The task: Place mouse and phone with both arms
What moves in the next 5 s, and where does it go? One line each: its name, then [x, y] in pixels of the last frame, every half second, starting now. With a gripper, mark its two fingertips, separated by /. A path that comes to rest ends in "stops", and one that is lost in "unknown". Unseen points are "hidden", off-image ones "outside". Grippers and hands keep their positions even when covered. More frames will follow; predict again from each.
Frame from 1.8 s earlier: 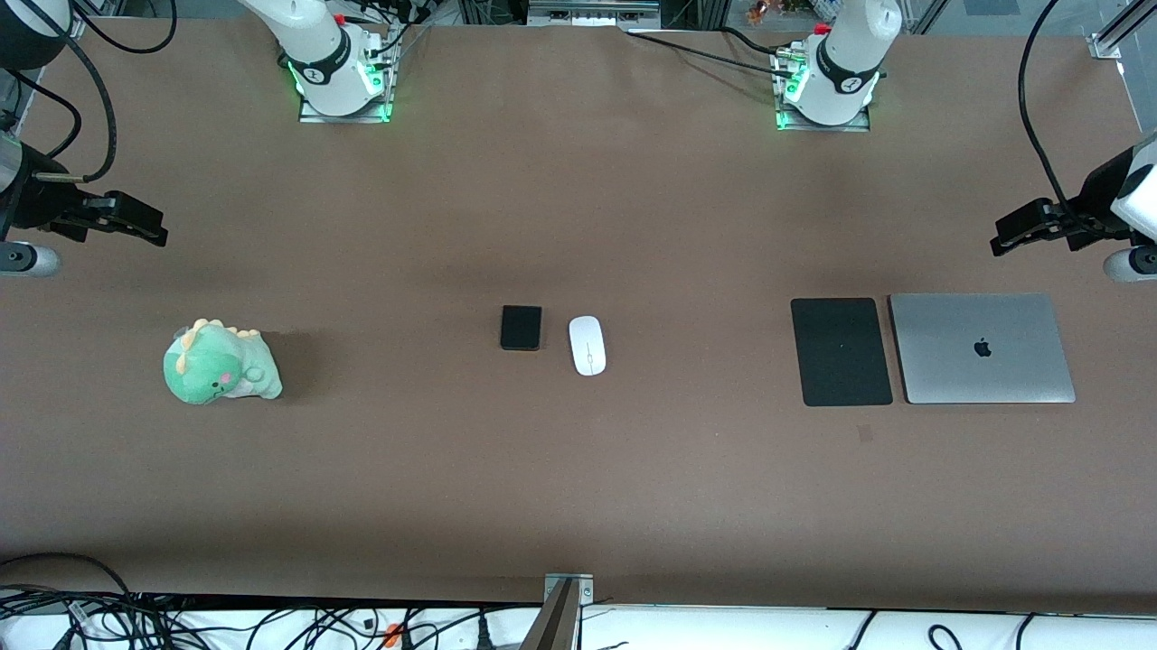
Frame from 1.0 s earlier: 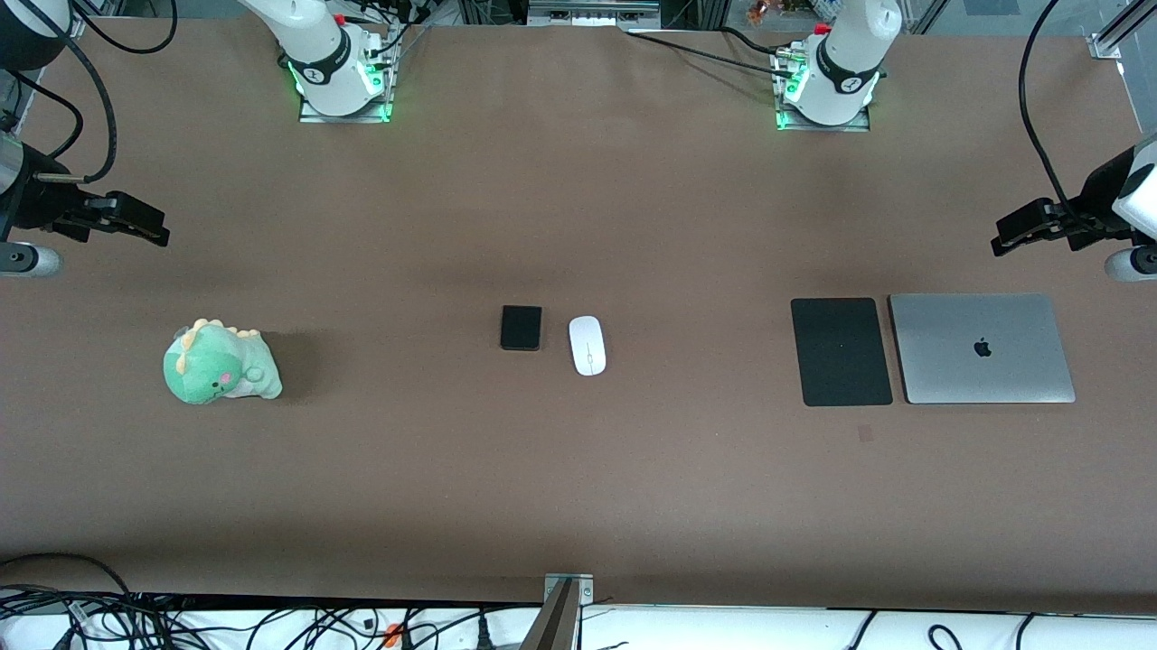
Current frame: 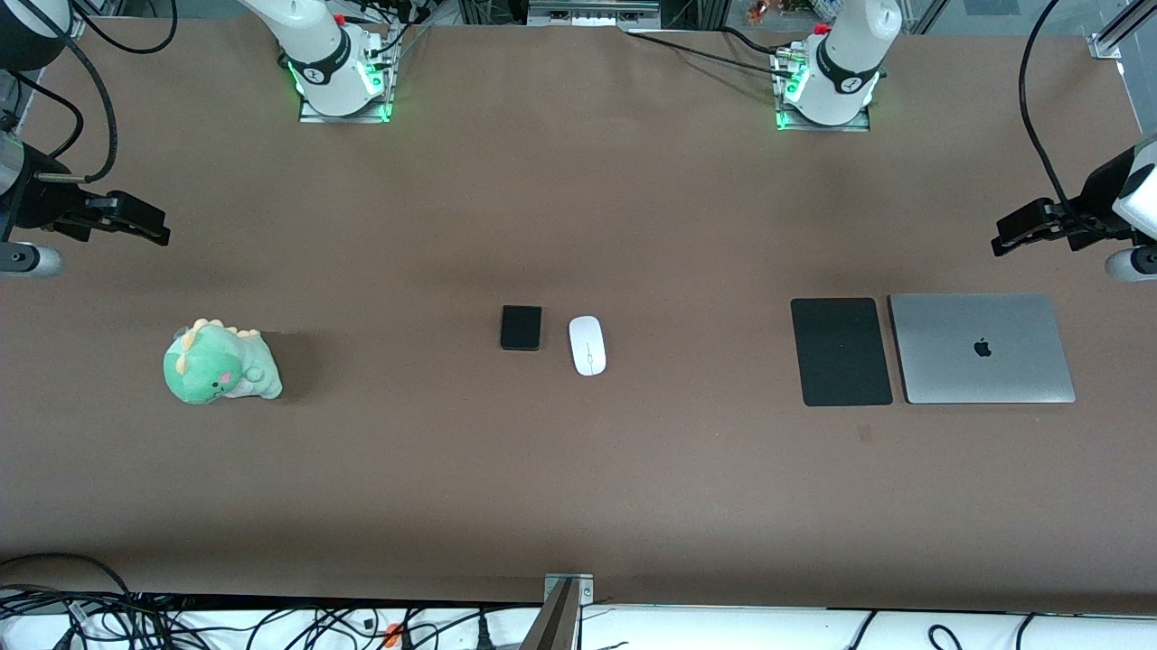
robot's left gripper: [997, 248]/[1068, 243] [997, 248]/[1068, 243] [997, 248]/[1068, 243] [995, 249]/[1066, 244] [935, 277]/[999, 270] [792, 317]/[849, 311] [635, 324]/[687, 312] [568, 330]/[615, 318] [564, 340]/[608, 326] stops
robot's right gripper: [92, 234]/[164, 238] [93, 235]/[165, 239] [94, 235]/[166, 239] [99, 236]/[171, 239] [102, 235]/[174, 237] [104, 233]/[175, 236] [111, 237]/[181, 240] [124, 246]/[193, 248] [145, 253]/[212, 254] [156, 259]/[221, 259] [185, 271]/[246, 270]

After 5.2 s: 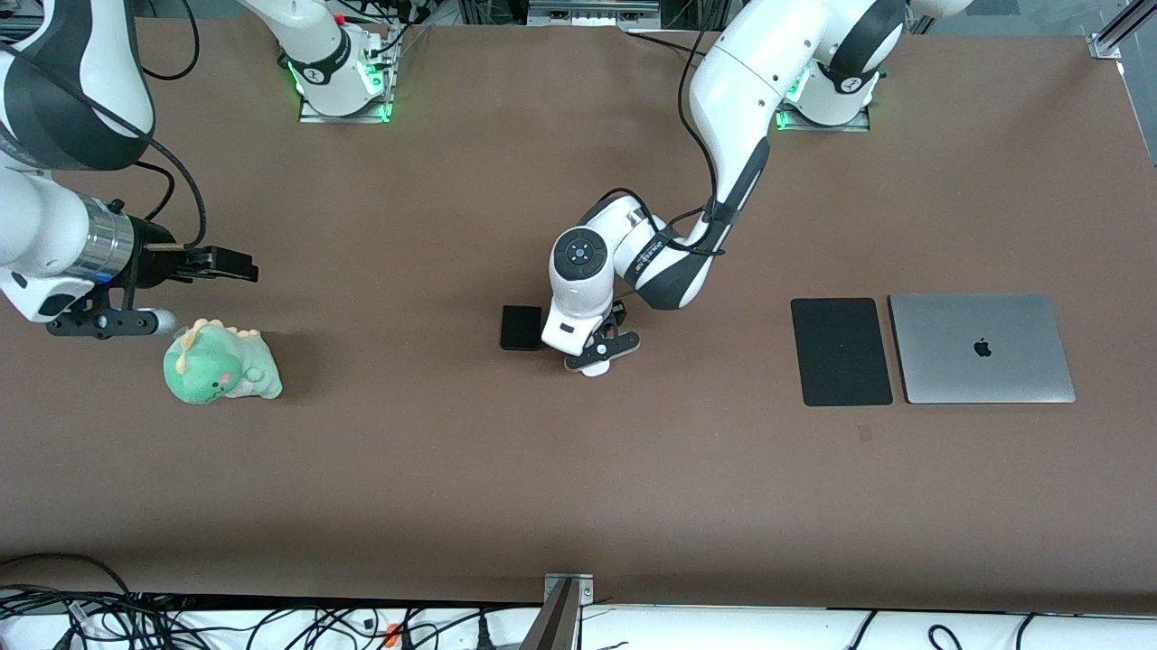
white computer mouse: [591, 347] [626, 373] [725, 393] [846, 411] [910, 404] [895, 379] [867, 364] [857, 362] stops
small black phone: [521, 327] [521, 327] [521, 327] [521, 327] [521, 327] [521, 327] [521, 327] [510, 332] [491, 342] [473, 352] [418, 360]
robot's left gripper: [572, 342]/[600, 331] [592, 365]/[621, 353] [691, 404]/[722, 388] [828, 418]/[864, 405] [902, 392]/[940, 385] [870, 367]/[904, 362] [848, 353]/[879, 349] [835, 356]/[866, 352] [831, 363]/[875, 359] [863, 361]/[916, 358] [939, 312]/[1004, 310]
robot's right gripper: [195, 276]/[254, 275] [212, 288]/[269, 287] [283, 309]/[340, 314] [402, 340]/[455, 349] [466, 340]/[514, 347] [491, 332]/[538, 339] [496, 332]/[542, 338] [499, 329]/[544, 333] [500, 333]/[537, 336] [447, 354]/[487, 353] [355, 382]/[396, 381]

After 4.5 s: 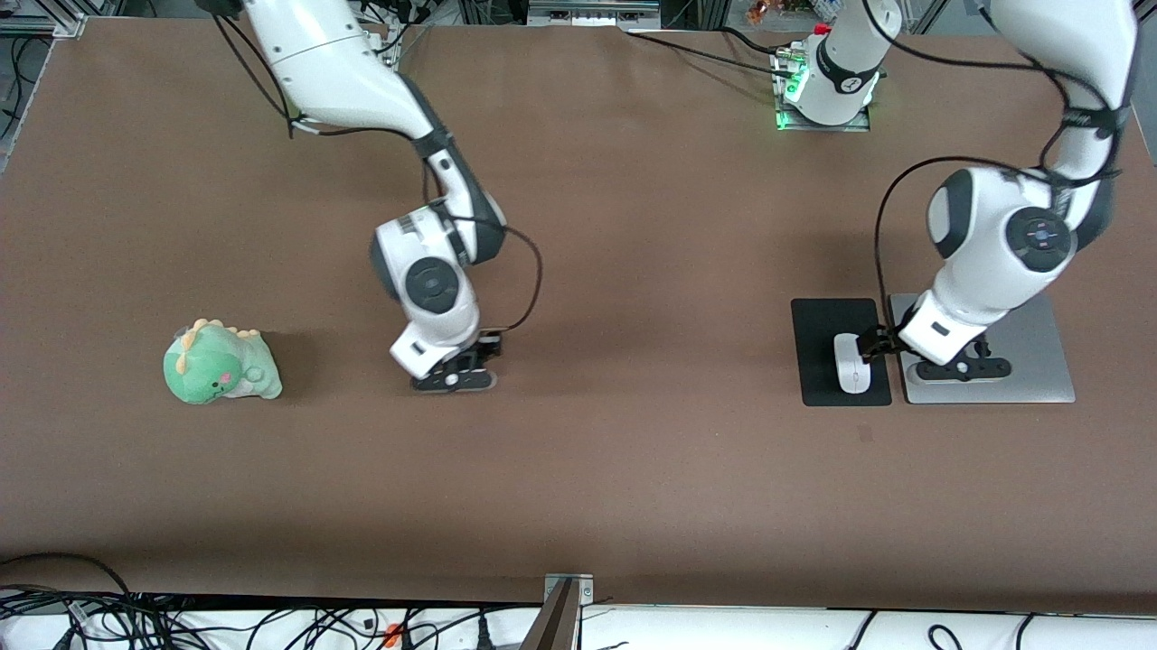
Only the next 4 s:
small black phone: [472, 352] [414, 360] [356, 369] [345, 370] stops
robot's left gripper: [867, 358]/[921, 356] [944, 308]/[1010, 306] [992, 269]/[1065, 265] [990, 266]/[1064, 263] [983, 268]/[1059, 265] [1008, 270]/[1081, 269] [1013, 271]/[1085, 271] [1003, 270]/[1078, 274] [1001, 272]/[1075, 276]
robot's right gripper: [441, 358]/[480, 356] [351, 382]/[391, 382] [320, 375]/[358, 378] [318, 372]/[365, 376] [307, 375]/[356, 380] [271, 364]/[321, 367] [185, 315]/[243, 317] [93, 285]/[163, 286] [62, 267]/[136, 268]

